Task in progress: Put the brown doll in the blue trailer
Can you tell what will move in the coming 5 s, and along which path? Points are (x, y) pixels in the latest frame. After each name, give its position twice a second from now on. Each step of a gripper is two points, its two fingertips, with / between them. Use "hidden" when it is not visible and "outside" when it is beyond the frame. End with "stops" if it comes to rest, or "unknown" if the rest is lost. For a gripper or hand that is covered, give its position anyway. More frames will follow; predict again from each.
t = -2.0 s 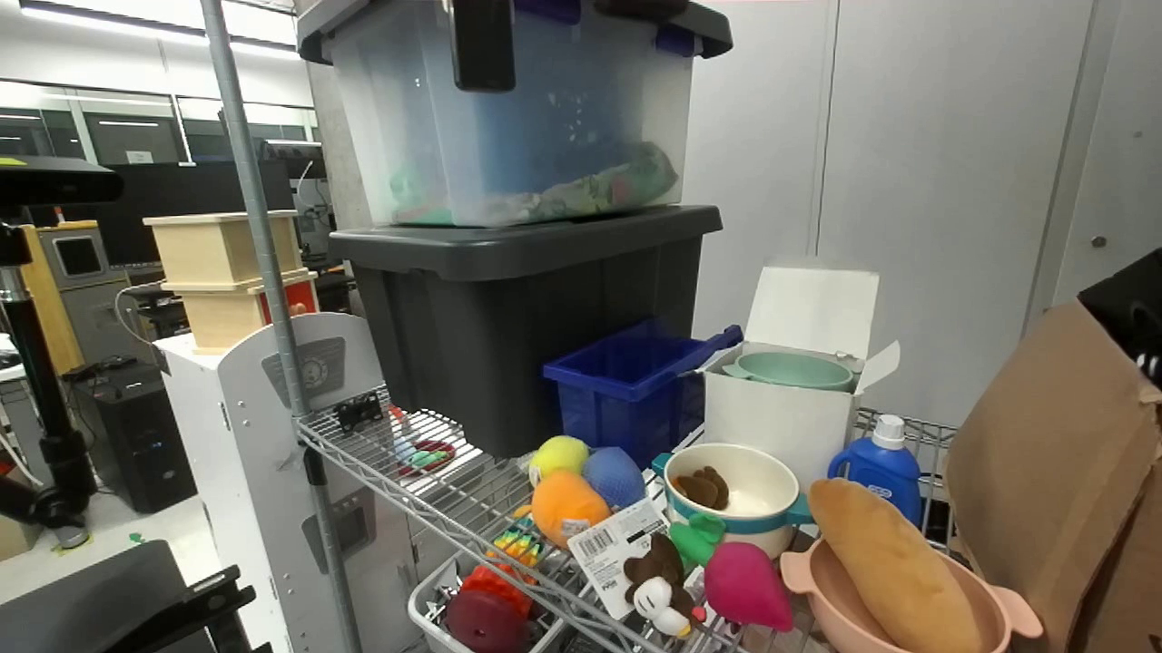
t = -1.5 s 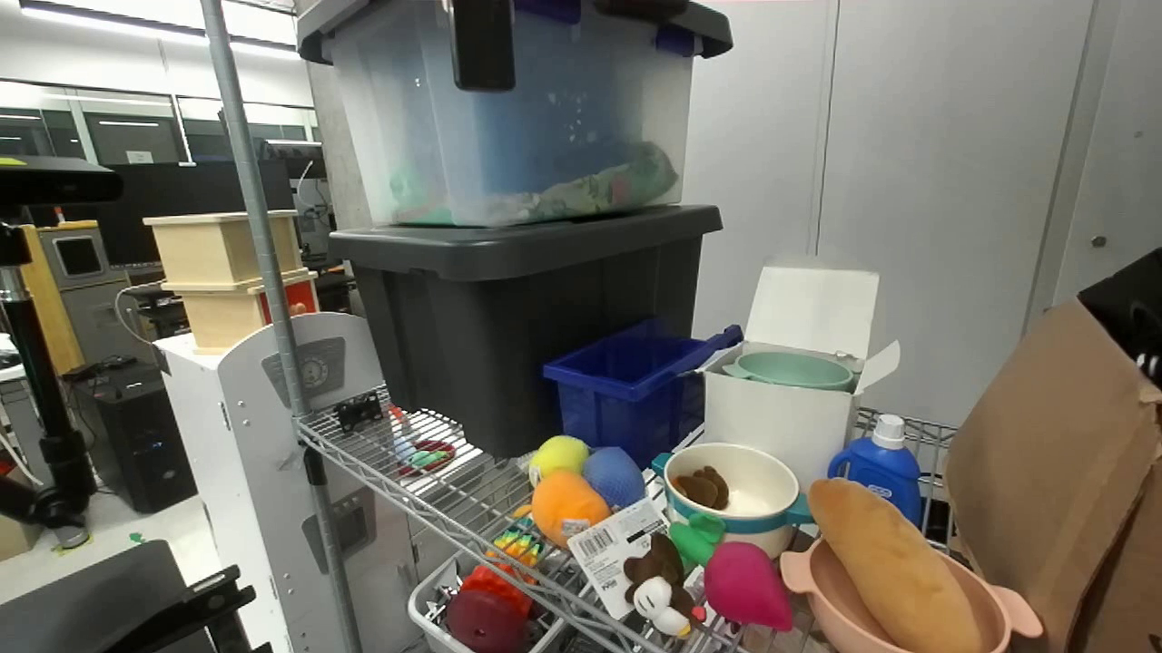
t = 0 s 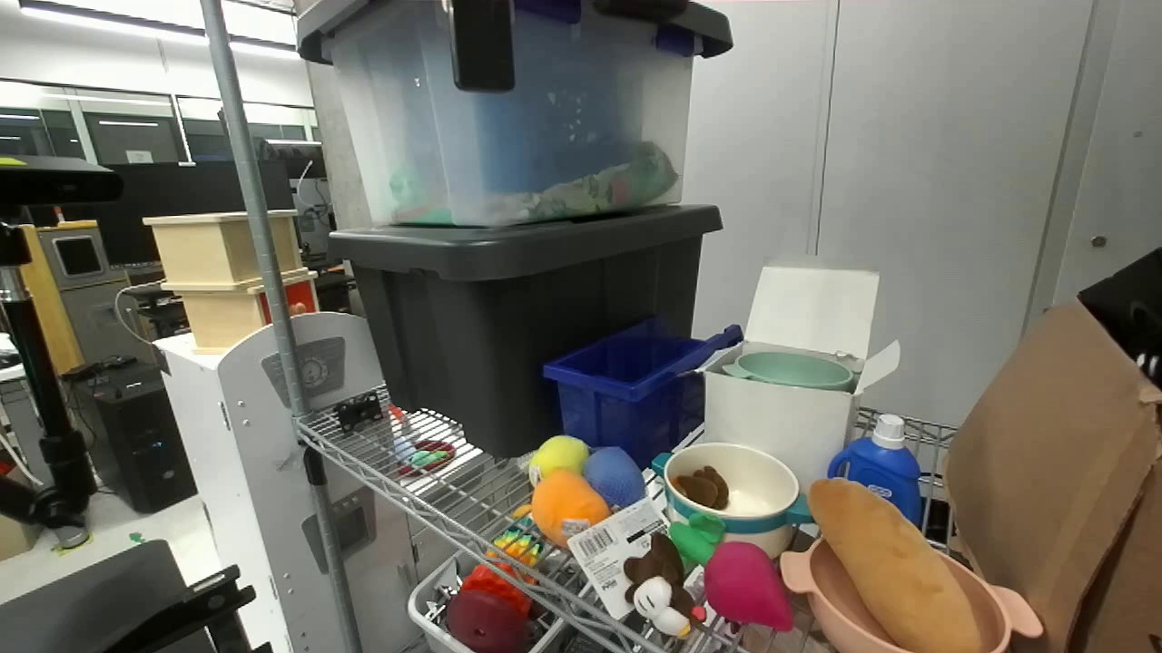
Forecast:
gripper: (633, 23)/(490, 91) (609, 149)/(496, 167) (624, 342)/(541, 311) (670, 496)/(596, 443) (678, 547)/(604, 491) (672, 581)/(601, 523) (696, 593)/(623, 537) (717, 613)/(641, 555) (711, 607)/(636, 552) (687, 601)/(648, 572) (673, 590)/(664, 583)

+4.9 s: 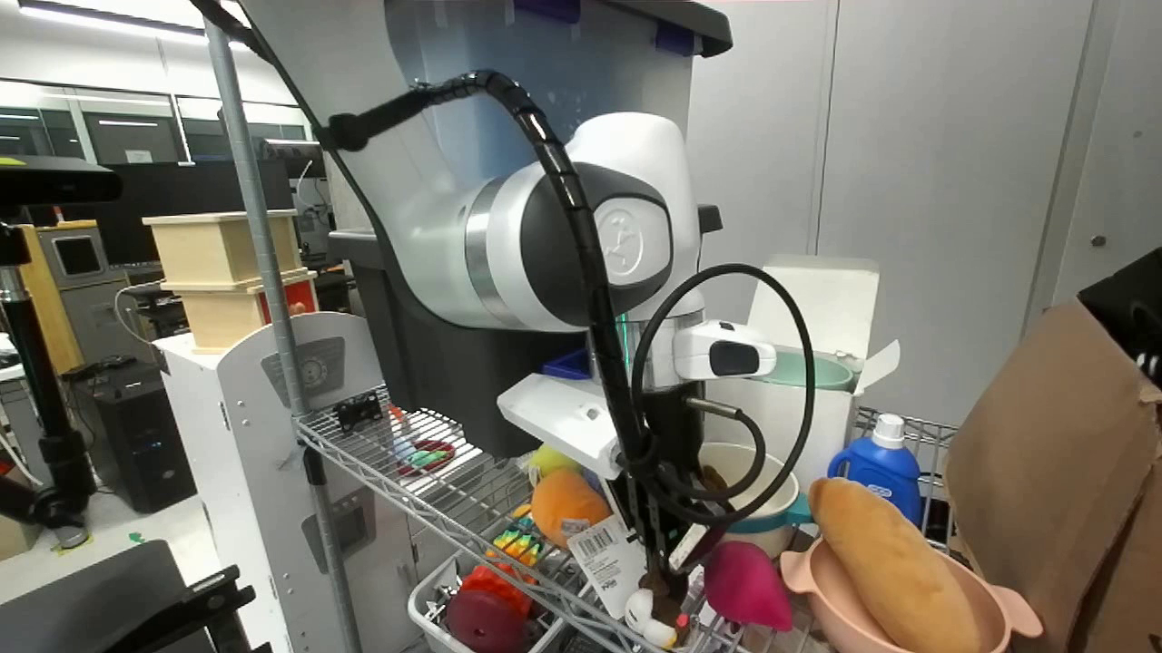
brown plush doll: (661, 599) (661, 599) (664, 591) (671, 572) (679, 553) (684, 539) (686, 531) (686, 530) (690, 506) (684, 462) (668, 403)
gripper: (674, 591)/(663, 582) (673, 589)/(664, 583) (675, 585)/(667, 579) (683, 568)/(675, 563) (690, 542)/(681, 537) (693, 528)/(684, 523) (696, 518)/(687, 513) (696, 518)/(687, 513) (698, 509)/(689, 504) (689, 449)/(679, 446) (655, 382)/(647, 381)

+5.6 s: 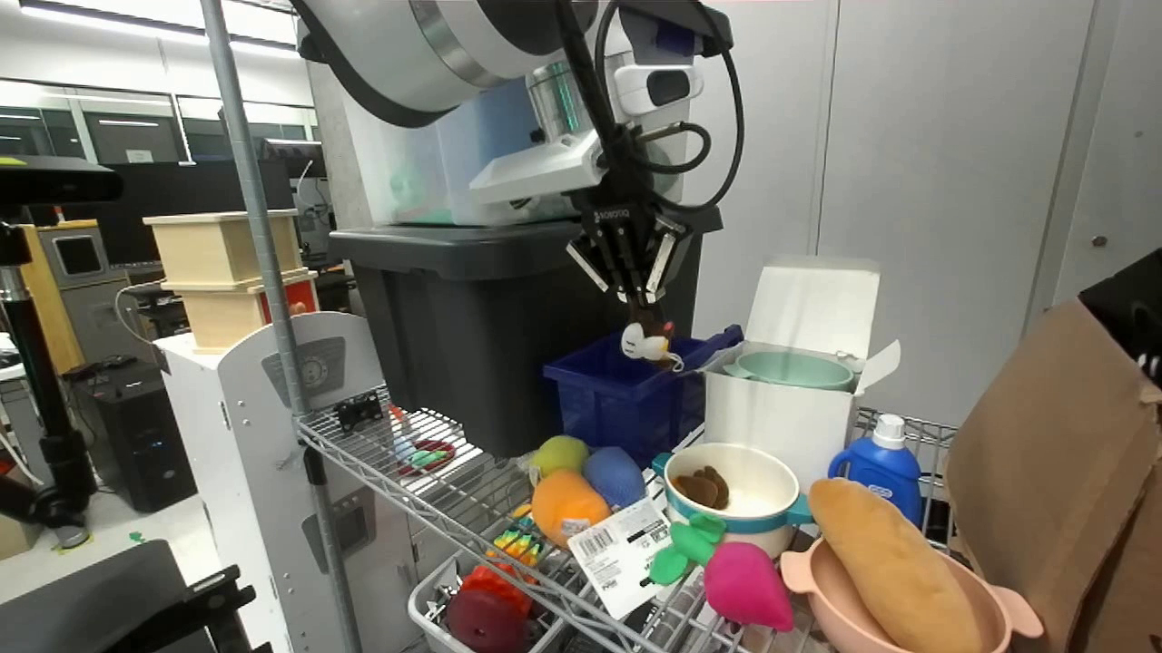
gripper: (653, 323)/(645, 322) (648, 319)/(641, 319) (656, 322)/(637, 320) (685, 314)/(631, 309) (699, 293)/(632, 290) (684, 289)/(604, 292) (646, 272)/(555, 281) (612, 244)/(513, 261) (583, 228)/(477, 251) (578, 216)/(467, 243) (575, 209)/(463, 238)

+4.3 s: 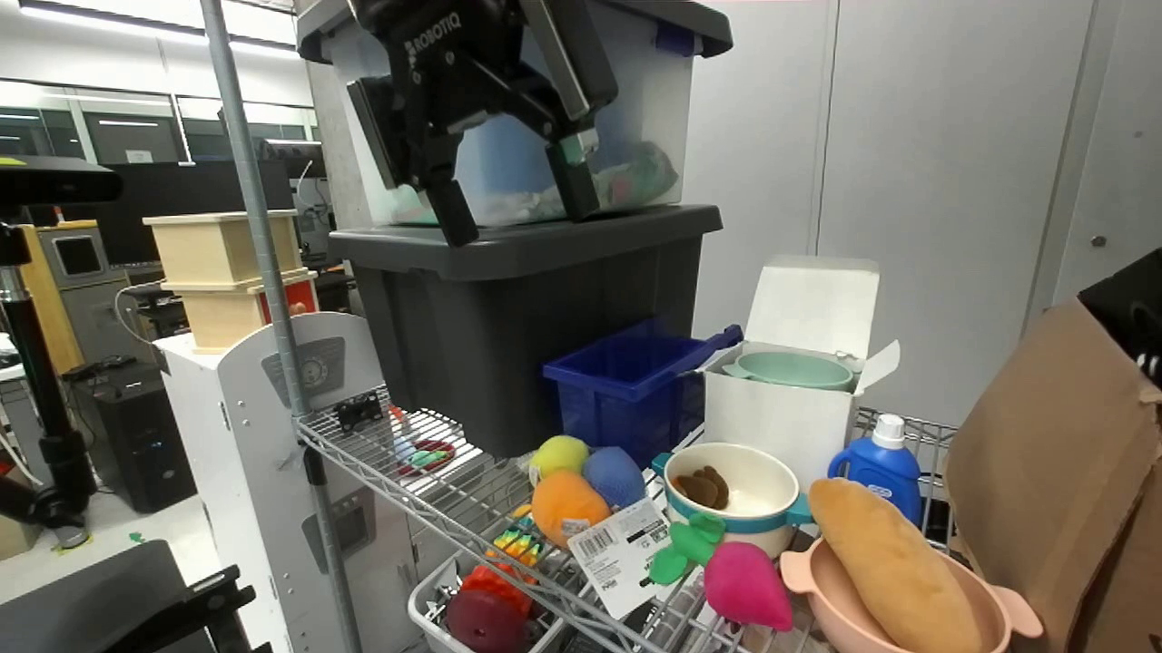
gripper: (580, 217)/(470, 243) (576, 212)/(464, 240) (574, 202)/(461, 233) (555, 213)/(441, 244) (480, 253)/(364, 282) (391, 283)/(269, 313) (340, 300)/(216, 330) (327, 302)/(204, 333) (328, 303)/(205, 333) (328, 304)/(206, 332) (312, 306)/(194, 326)

